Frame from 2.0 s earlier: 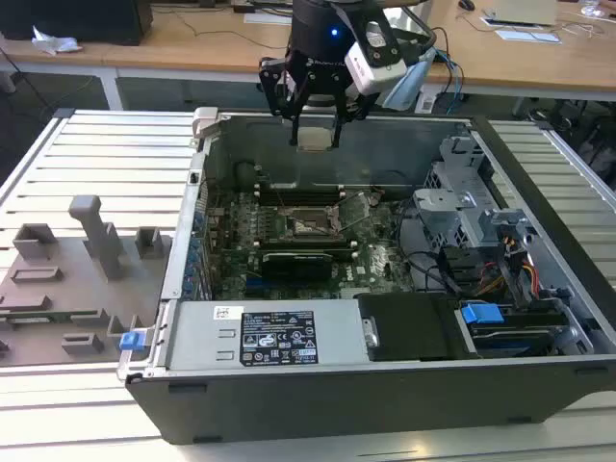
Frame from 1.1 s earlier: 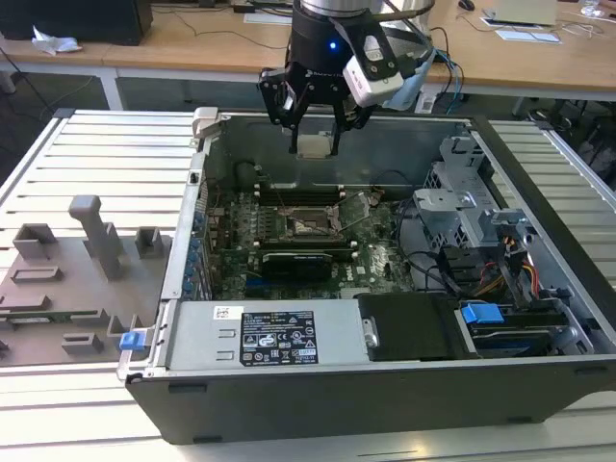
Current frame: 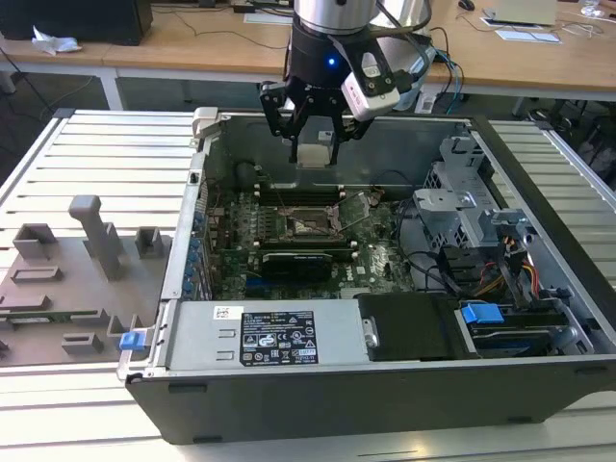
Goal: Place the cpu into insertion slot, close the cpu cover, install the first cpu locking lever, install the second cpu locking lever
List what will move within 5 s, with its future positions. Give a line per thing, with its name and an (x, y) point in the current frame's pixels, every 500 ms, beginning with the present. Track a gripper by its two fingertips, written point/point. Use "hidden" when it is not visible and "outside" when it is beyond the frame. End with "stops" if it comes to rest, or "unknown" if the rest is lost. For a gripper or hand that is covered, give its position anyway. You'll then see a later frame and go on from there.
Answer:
silver square CPU: (313, 156) (313, 157) (312, 160) (312, 164) (312, 166) (312, 168) (312, 170) (312, 172) (312, 176) (311, 181) (313, 181)
gripper: (329, 162)/(296, 161) (329, 164)/(296, 162) (329, 166)/(296, 165) (328, 169)/(296, 168) (328, 171)/(295, 170) (328, 174)/(295, 172) (328, 175)/(295, 174) (327, 178)/(295, 177) (327, 181)/(295, 180) (327, 186)/(295, 185) (329, 187)/(298, 186)

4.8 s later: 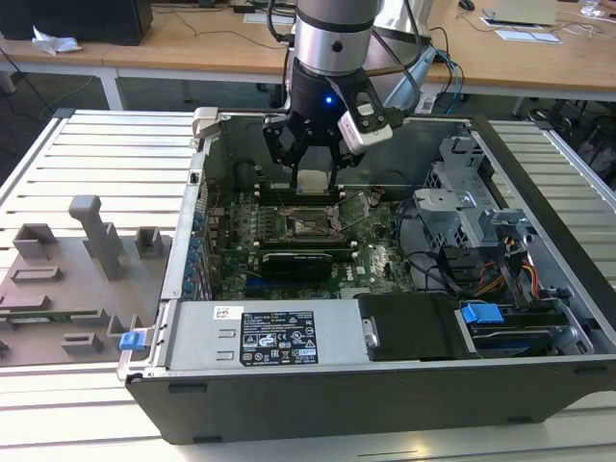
silver square CPU: (312, 182) (316, 180) (318, 180) (319, 182) (319, 185) (319, 187) (319, 190) stops
gripper: (328, 187)/(297, 186) (332, 184)/(301, 183) (334, 183)/(303, 182) (334, 185)/(303, 184) (333, 189)/(303, 188) (333, 193)/(303, 192) (332, 195)/(303, 194) stops

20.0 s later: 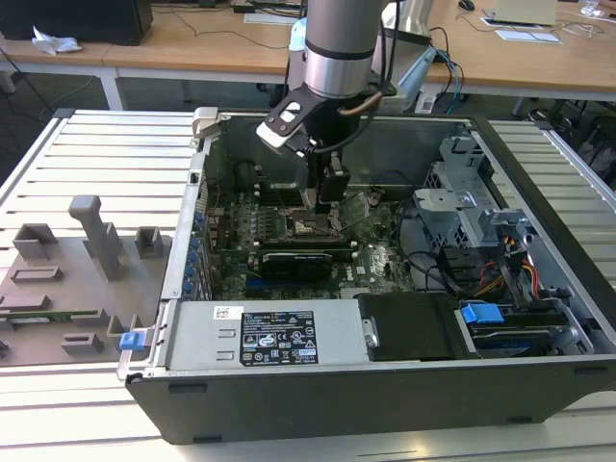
silver square CPU: (317, 198) (317, 200) (317, 201) (316, 197) (316, 192) (315, 189) (314, 193) (313, 198) (312, 205) (311, 212) (310, 218)
gripper: (321, 212)/(314, 192) (320, 214)/(316, 194) (319, 215)/(316, 195) (319, 214)/(316, 194) (317, 203)/(314, 184) (316, 202)/(314, 183) (316, 205)/(313, 187) (315, 210)/(313, 191) (315, 218)/(312, 199) (311, 226)/(309, 207) (310, 232)/(308, 213)

